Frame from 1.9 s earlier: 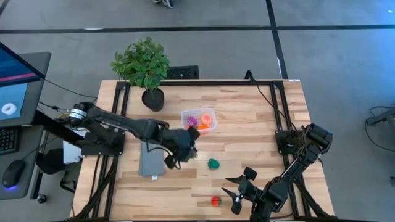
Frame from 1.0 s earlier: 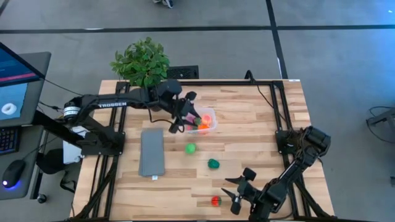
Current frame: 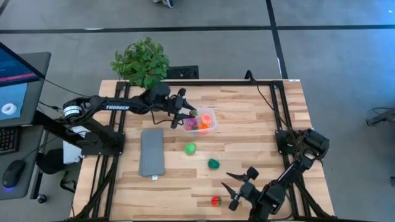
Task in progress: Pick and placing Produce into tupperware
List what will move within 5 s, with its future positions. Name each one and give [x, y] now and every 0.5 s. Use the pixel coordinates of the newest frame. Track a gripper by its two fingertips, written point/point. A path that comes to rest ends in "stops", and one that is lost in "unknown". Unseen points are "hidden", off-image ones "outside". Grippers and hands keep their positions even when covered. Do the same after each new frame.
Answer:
olive green toy artichoke: [193, 113] [195, 115] [196, 117] [198, 120] [200, 123] stops
robot's left gripper: [196, 110]/[195, 116] [194, 110]/[193, 115] [199, 115]/[198, 121] [200, 115]/[200, 121] [202, 118]/[200, 127] [190, 134]/[186, 144] [171, 165]/[164, 174] [165, 172]/[159, 182] stops
robot's right gripper: [221, 182]/[227, 173] [222, 181]/[228, 172] [222, 182]/[227, 172] [221, 182]/[227, 173] [221, 184]/[226, 174] [223, 196]/[226, 185] [220, 200]/[224, 187] [217, 204]/[220, 190] [216, 205]/[218, 191] [215, 204]/[218, 190] [214, 202]/[217, 188]

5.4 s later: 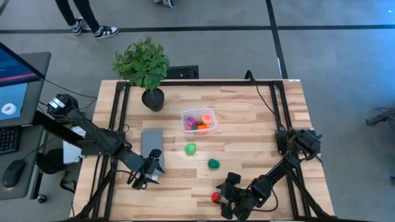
red toy tomato: [216, 197] [216, 196] [216, 195] [216, 195] [217, 197] [217, 196] [218, 194] [223, 182] [228, 162] [227, 144] [222, 127]
robot's right gripper: [213, 202]/[216, 187] [211, 202]/[214, 189] [213, 201]/[215, 190] [213, 201]/[215, 191] [213, 202]/[215, 192] [213, 201]/[215, 191] [212, 201]/[214, 191] [218, 186]/[221, 176] [223, 165]/[228, 156] [221, 145]/[228, 137] [217, 128]/[224, 121]

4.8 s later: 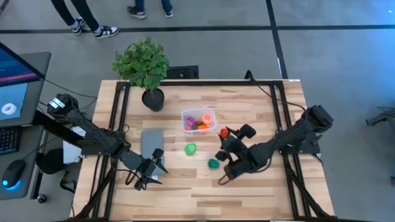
red toy tomato: [225, 133] [216, 120] [204, 113] [199, 114] [198, 114] [197, 115] [198, 117] stops
robot's right gripper: [219, 134]/[226, 127] [212, 122]/[218, 114] [199, 113]/[204, 106] [194, 118]/[198, 110] [193, 118]/[198, 111] [193, 119]/[197, 111] [194, 120]/[198, 112] [192, 122]/[198, 111] [202, 131]/[207, 119] [215, 153]/[221, 140] [223, 166]/[229, 153]

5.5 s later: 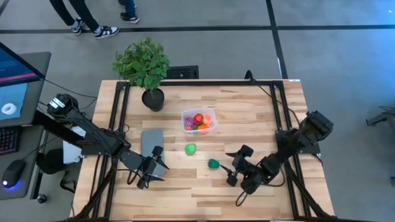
dark green toy pepper: [214, 163] [214, 163] [214, 163] [214, 163] [214, 163] [214, 163] [214, 163] [214, 162] [214, 161] [214, 161] [215, 154]
robot's right gripper: [220, 165]/[226, 153] [218, 171]/[223, 159] [214, 168]/[218, 156] [211, 167]/[214, 155] [210, 167]/[214, 155] [209, 168]/[213, 156] [208, 168]/[211, 156] [208, 167]/[211, 157] [209, 166]/[211, 158] [209, 167]/[211, 159] [208, 162]/[210, 153]

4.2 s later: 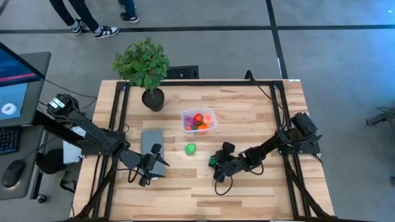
dark green toy pepper: [214, 161] [215, 160] [215, 148] [215, 132] [214, 119] [213, 111] [208, 109] [201, 111] [199, 112] stops
robot's right gripper: [209, 166]/[211, 158] [209, 166]/[211, 157] [208, 157]/[210, 147] [209, 137]/[212, 127] [207, 121]/[212, 112] [206, 112]/[210, 104] [202, 112]/[206, 104] [194, 114]/[197, 106] [194, 117]/[197, 109] stops

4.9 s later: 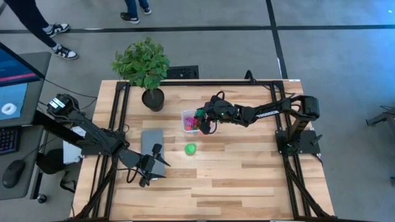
dark green toy pepper: [200, 113] [207, 122] stops
robot's left gripper: [171, 167]/[167, 177] [171, 167]/[167, 177] [171, 167]/[167, 177] [172, 160]/[170, 170] [175, 152]/[174, 162] [176, 149]/[176, 159] [174, 139]/[178, 144] [183, 143]/[189, 149] [183, 142]/[189, 148] [191, 149]/[196, 156] [199, 156]/[201, 164]
robot's right gripper: [194, 117]/[197, 110] [194, 118]/[197, 109] [193, 119]/[197, 109] [194, 125]/[196, 113] [210, 169]/[207, 155] [223, 187]/[220, 172] [237, 194]/[233, 180] [247, 202]/[242, 189] [251, 205]/[246, 192] stops

